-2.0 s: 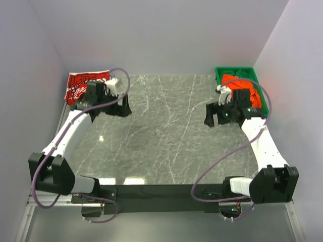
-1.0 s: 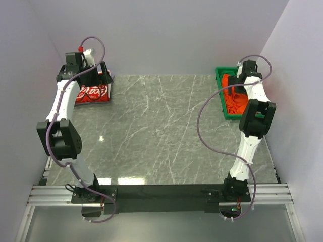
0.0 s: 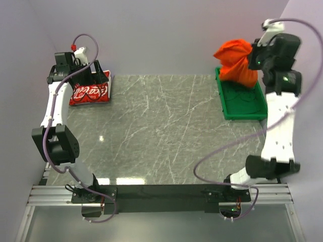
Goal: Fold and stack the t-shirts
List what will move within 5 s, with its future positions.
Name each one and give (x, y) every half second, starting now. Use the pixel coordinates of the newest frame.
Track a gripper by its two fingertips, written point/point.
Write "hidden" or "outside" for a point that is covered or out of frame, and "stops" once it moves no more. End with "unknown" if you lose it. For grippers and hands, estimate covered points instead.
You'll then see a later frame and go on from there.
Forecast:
orange t-shirt: (237, 64) (202, 91) (165, 141) (165, 143) (165, 143) (165, 143) (167, 125) (168, 118) (174, 60) (165, 84) (162, 107)
robot's left gripper: (94, 82)/(108, 79) (94, 79)/(107, 77) (98, 94)/(111, 96) (131, 110)/(139, 115) (145, 113)/(150, 112) (153, 114)/(153, 114) (137, 93)/(137, 93) (129, 87)/(129, 87) (115, 30)/(115, 30) (114, 75)/(114, 75) (117, 130)/(118, 133)
robot's right gripper: (249, 55)/(249, 55) (219, 37)/(219, 37) (174, 90)/(184, 84) (186, 123)/(193, 121) (173, 119)/(179, 118) (172, 121)/(172, 121) (204, 98)/(204, 98) (212, 88)/(212, 88) (233, 38)/(233, 38) (207, 88)/(207, 88) (186, 156)/(186, 149)

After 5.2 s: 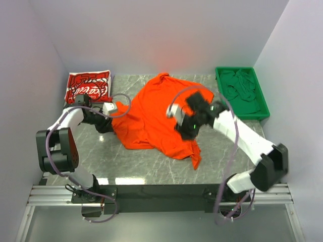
robot's left gripper: (112, 126)/(114, 131) (120, 121)/(122, 122) (131, 92)/(134, 92) (117, 83)/(125, 84) (99, 99)/(107, 97) (96, 102)/(105, 101) (97, 104)/(106, 103) (98, 106)/(106, 104) (99, 104)/(107, 103) (119, 122)/(123, 122) (125, 132)/(131, 131)
robot's right gripper: (182, 140)/(184, 133) (189, 123)/(190, 122) (188, 142)/(189, 141) (172, 134)/(175, 129) (158, 165)/(158, 161) (157, 163)/(158, 159) (156, 161)/(157, 157) (158, 161)/(159, 157) (161, 151)/(161, 151) (171, 144)/(172, 142) (153, 158)/(158, 151)

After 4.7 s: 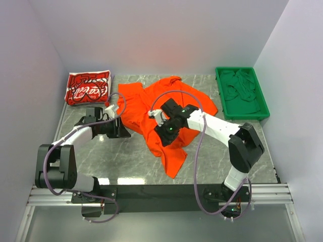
orange t-shirt: (165, 116) (166, 114) (167, 112) (167, 112) (166, 113) (166, 113) (165, 114) (165, 114) (162, 121) (156, 132) (155, 133)
robot's left gripper: (126, 136)/(130, 135) (125, 128)/(131, 127) (128, 127)/(133, 126) (146, 133)/(151, 132) (156, 138)/(159, 137) (141, 141)/(146, 142) (126, 136)/(130, 137) (151, 142)/(154, 144) (132, 144)/(135, 145) (109, 152)/(111, 154) (114, 118)/(118, 119)
robot's right gripper: (162, 146)/(165, 143) (158, 153)/(159, 152) (173, 137)/(173, 137) (174, 141)/(174, 141) (174, 142)/(174, 142) (182, 128)/(183, 128) (188, 132)/(189, 132) (188, 133)/(189, 133) (189, 135)/(190, 135) (184, 159)/(184, 159) (188, 118)/(188, 118)

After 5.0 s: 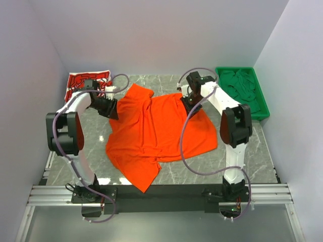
orange t-shirt: (155, 133) (155, 132) (153, 128) (151, 125) stops
robot's left gripper: (114, 117)/(119, 119) (119, 109)/(123, 109) (121, 108)/(125, 109) (121, 92)/(127, 93) (110, 100)/(116, 103) (109, 136)/(115, 140) (109, 134)/(115, 138) (109, 133)/(115, 136) (109, 134)/(115, 137) (109, 136)/(115, 139) (107, 137)/(108, 138)
robot's right gripper: (188, 118)/(188, 118) (184, 101)/(184, 101) (199, 111)/(199, 111) (201, 110)/(202, 109) (200, 117)/(202, 116) (205, 146)/(211, 146) (198, 137)/(199, 137) (190, 142)/(194, 142) (200, 142)/(204, 141) (198, 143)/(199, 143) (211, 152)/(211, 152)

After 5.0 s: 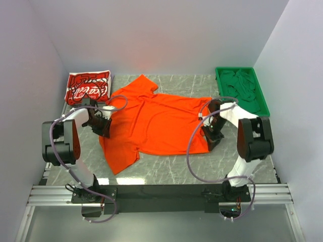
orange t-shirt: (151, 123) (153, 131) (151, 133) (149, 135) (149, 134) (150, 131) (151, 130) stops
robot's left gripper: (107, 137)/(109, 138) (102, 151)/(104, 151) (98, 136)/(102, 139) (108, 105)/(112, 107) (125, 96)/(130, 97) (120, 91)/(125, 91) (119, 92)/(125, 93) (122, 91)/(125, 91) (120, 90)/(122, 90) stops
robot's right gripper: (210, 151)/(210, 151) (219, 166)/(220, 165) (214, 133)/(215, 132) (203, 110)/(203, 110) (200, 109)/(200, 109) (202, 102)/(202, 102) (205, 94)/(205, 94) (199, 96)/(199, 95) (200, 101)/(200, 101) (198, 101)/(199, 101) (202, 104)/(202, 104)

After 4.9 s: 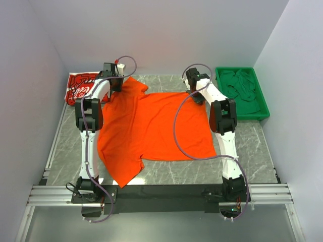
orange t-shirt: (151, 128) (153, 128) (154, 128) (154, 128) (154, 128) (154, 128) (154, 129) (155, 130) (155, 132) stops
robot's left gripper: (119, 89)/(122, 90) (120, 90)/(123, 91) (122, 86)/(129, 88) (119, 97)/(122, 98) (112, 109)/(114, 109) (110, 106)/(115, 108) (108, 132)/(112, 134) (98, 150)/(102, 152) (109, 135)/(112, 139) (131, 165)/(131, 168) (132, 176)/(130, 181)
robot's right gripper: (201, 104)/(201, 103) (208, 105)/(208, 105) (200, 104)/(203, 101) (202, 122)/(203, 121) (206, 132)/(206, 131) (203, 131)/(204, 130) (208, 147)/(209, 146) (214, 152)/(215, 152) (207, 141)/(208, 140) (201, 136)/(202, 136) (201, 138)/(202, 137)

